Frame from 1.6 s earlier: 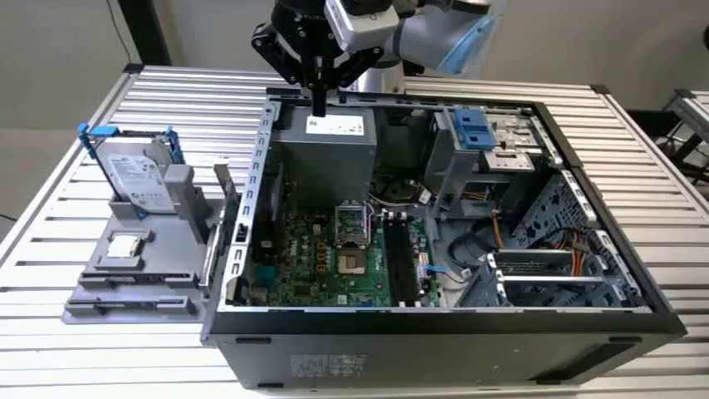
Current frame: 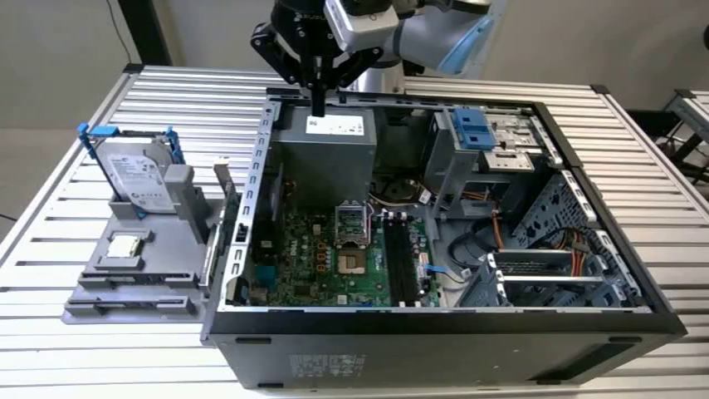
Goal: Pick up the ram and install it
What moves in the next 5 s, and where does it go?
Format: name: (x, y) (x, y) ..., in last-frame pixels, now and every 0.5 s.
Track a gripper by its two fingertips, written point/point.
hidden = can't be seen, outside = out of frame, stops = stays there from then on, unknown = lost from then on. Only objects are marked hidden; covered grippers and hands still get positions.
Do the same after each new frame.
gripper: (320, 112)/(320, 112) (318, 112)/(318, 112) (309, 112)/(309, 112) (296, 112)/(296, 112) (287, 111)/(287, 111) (279, 111)/(279, 111) (270, 110)/(270, 110) (260, 110)/(260, 110) (249, 110)/(249, 110) (238, 109)/(238, 109) (227, 109)/(227, 109)

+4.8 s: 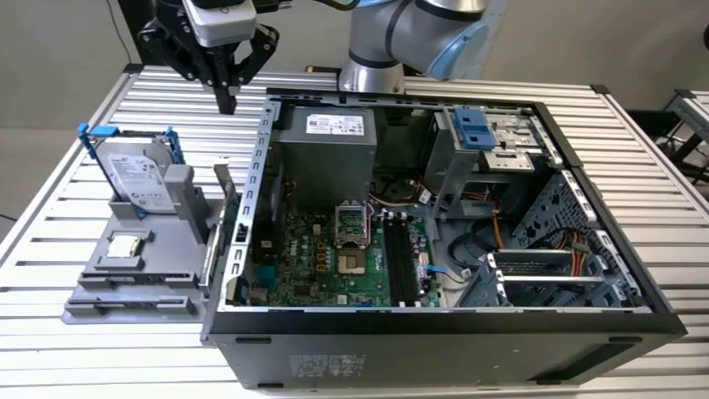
gripper: (231, 109)/(231, 109) (221, 109)/(221, 109) (212, 108)/(212, 108) (203, 108)/(203, 108) (195, 108)/(195, 108) (186, 107)/(186, 107) (176, 107)/(176, 107) (168, 107)/(168, 107) (159, 106)/(159, 106) (151, 106)/(151, 106) (143, 105)/(143, 105)

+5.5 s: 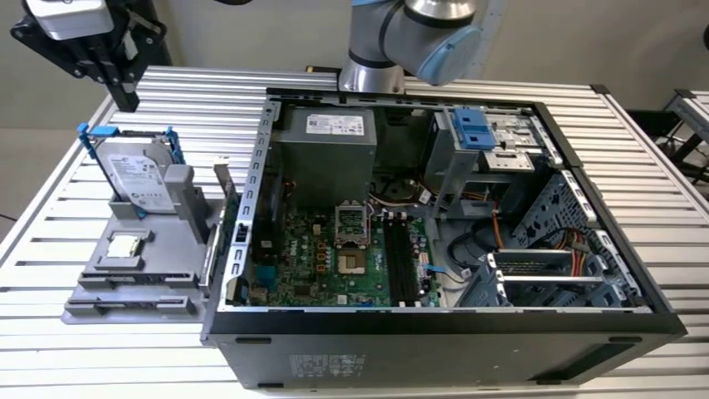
gripper: (132, 105)/(132, 105) (122, 105)/(122, 105) (113, 104)/(113, 104) (103, 104)/(103, 104) (96, 103)/(96, 103) (95, 103)/(95, 103) (94, 106)/(94, 106) (91, 110)/(91, 110) (88, 116)/(88, 116) (84, 122)/(84, 122) (79, 129)/(79, 129)

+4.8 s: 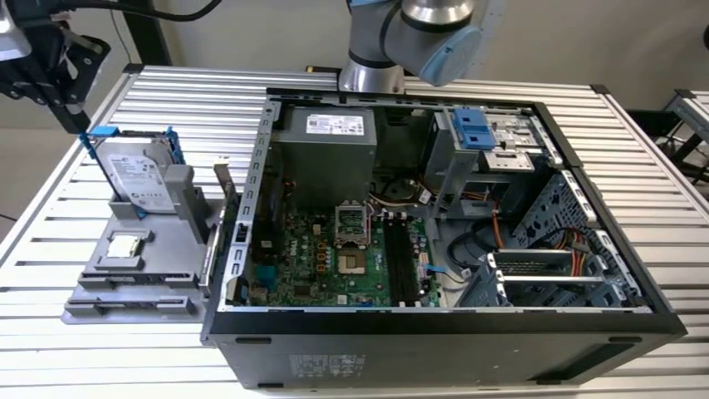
gripper: (81, 126)/(81, 126) (76, 134)/(76, 134) (71, 142)/(71, 142) (66, 151)/(66, 151) (60, 160)/(60, 160) (54, 170)/(54, 170) (49, 179)/(49, 179) stops

